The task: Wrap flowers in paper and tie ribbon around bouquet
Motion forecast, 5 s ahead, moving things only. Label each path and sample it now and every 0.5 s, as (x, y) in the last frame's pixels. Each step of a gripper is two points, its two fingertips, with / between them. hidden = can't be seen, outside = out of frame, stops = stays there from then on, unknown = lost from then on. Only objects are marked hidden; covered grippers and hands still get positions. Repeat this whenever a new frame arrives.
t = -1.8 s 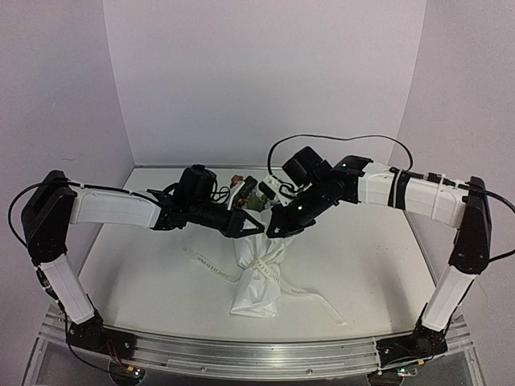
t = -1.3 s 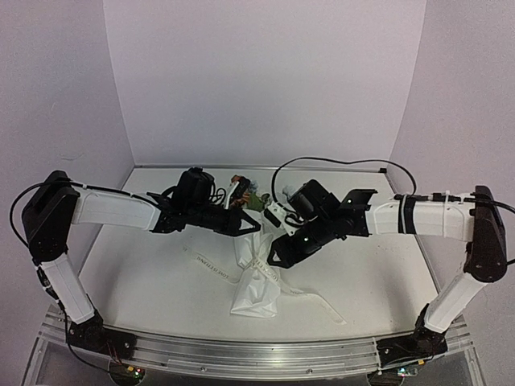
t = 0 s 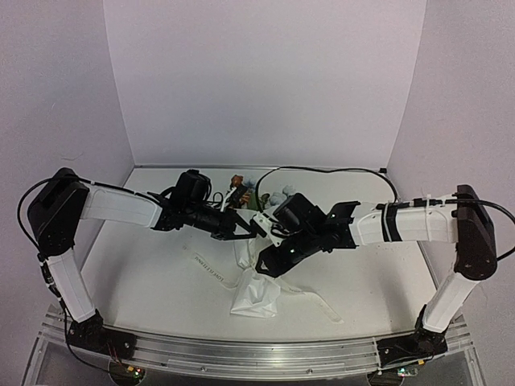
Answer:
cream printed ribbon: (261, 279) (263, 278) (266, 277) (268, 277) (272, 279) (272, 280) (272, 280) (272, 280) (272, 279) (274, 280) (276, 282)
left gripper: (256, 234)/(255, 236) (250, 235)/(250, 238) (245, 236)/(244, 239) (240, 237)/(239, 240) (232, 242)/(231, 246) (231, 244)/(230, 247) (231, 245)/(230, 248) (230, 244)/(229, 247) (229, 241)/(229, 244) (235, 250)/(234, 254) (240, 261)/(240, 266)
right gripper: (256, 269)/(258, 272) (266, 274)/(268, 277) (276, 279)/(279, 283) (286, 284)/(288, 288) (290, 284)/(293, 290) (278, 288)/(281, 292) (269, 285)/(271, 289) (272, 285)/(274, 289) (278, 286)/(280, 290) (271, 272)/(273, 276) (266, 263)/(267, 267)

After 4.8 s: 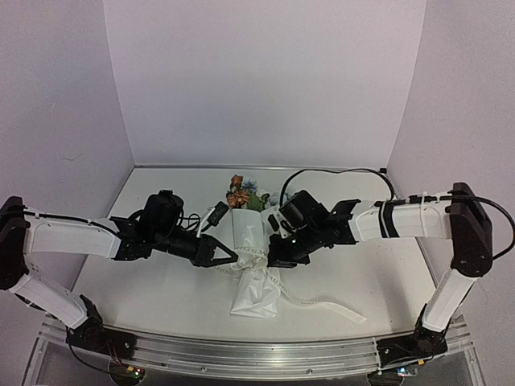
cream printed ribbon: (276, 281) (275, 283) (275, 285) (273, 285) (271, 285) (270, 285) (268, 284) (265, 283) stops
left gripper: (238, 257)/(237, 260) (242, 266)/(243, 274) (245, 274)/(248, 288) (245, 253)/(245, 263) (248, 239)/(245, 243) (256, 253)/(254, 256) (256, 254)/(253, 257) (253, 250)/(250, 254) (250, 247)/(246, 251) (255, 251)/(250, 256) (258, 249)/(253, 253)
right gripper: (267, 264)/(268, 267) (265, 263)/(267, 266) (264, 262)/(265, 265) (263, 262)/(264, 265) (262, 262)/(263, 264) (260, 261)/(262, 264) (259, 260)/(260, 263) (257, 258)/(259, 262) (255, 257)/(258, 261) stops

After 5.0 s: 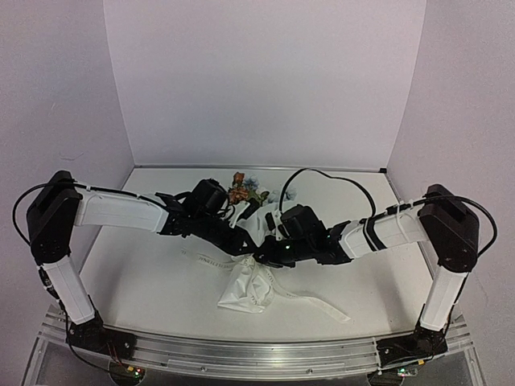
right gripper: (253, 257)/(256, 261) (252, 256)/(255, 261) (251, 255)/(255, 261) (254, 255)/(257, 261) (256, 252)/(259, 261) (253, 256)/(257, 261) (255, 255)/(258, 258) (264, 255)/(265, 259) (261, 252)/(262, 256) (265, 253)/(266, 257) (261, 256)/(263, 260)

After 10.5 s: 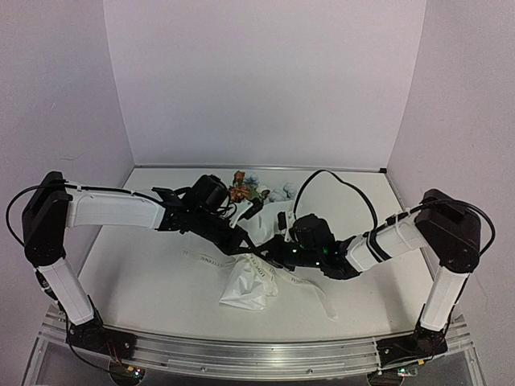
cream printed ribbon: (262, 271) (262, 270) (262, 269) (261, 267) (260, 265) (259, 265) stops
left gripper: (256, 249)/(253, 253) (256, 249)/(254, 253) (258, 251)/(256, 255) (258, 248)/(256, 251) (255, 239)/(250, 245) (245, 235)/(242, 240) (240, 236)/(238, 240) (245, 240)/(241, 246) (247, 236)/(243, 241) stops
right gripper: (253, 249)/(256, 254) (257, 245)/(258, 250) (258, 241)/(258, 250) (255, 238)/(257, 248) (253, 240)/(251, 247) (253, 241)/(251, 247) (252, 240)/(250, 247) stops

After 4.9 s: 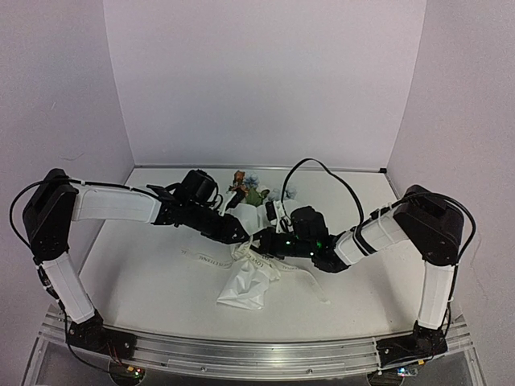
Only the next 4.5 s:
left gripper: (250, 237)/(247, 240) (247, 235)/(244, 239) (244, 233)/(242, 237) (247, 233)/(246, 236) (249, 236)/(246, 239) (247, 236)/(245, 239) (242, 235)/(240, 239) (240, 234)/(238, 239) stops
right gripper: (252, 236)/(250, 248) (253, 239)/(252, 246) (253, 240)/(253, 244) (252, 239)/(252, 243) (248, 236)/(249, 240) (255, 240)/(255, 244) (264, 250)/(264, 254) (266, 258)/(267, 262) (269, 266)/(269, 270) (270, 273)/(271, 277)

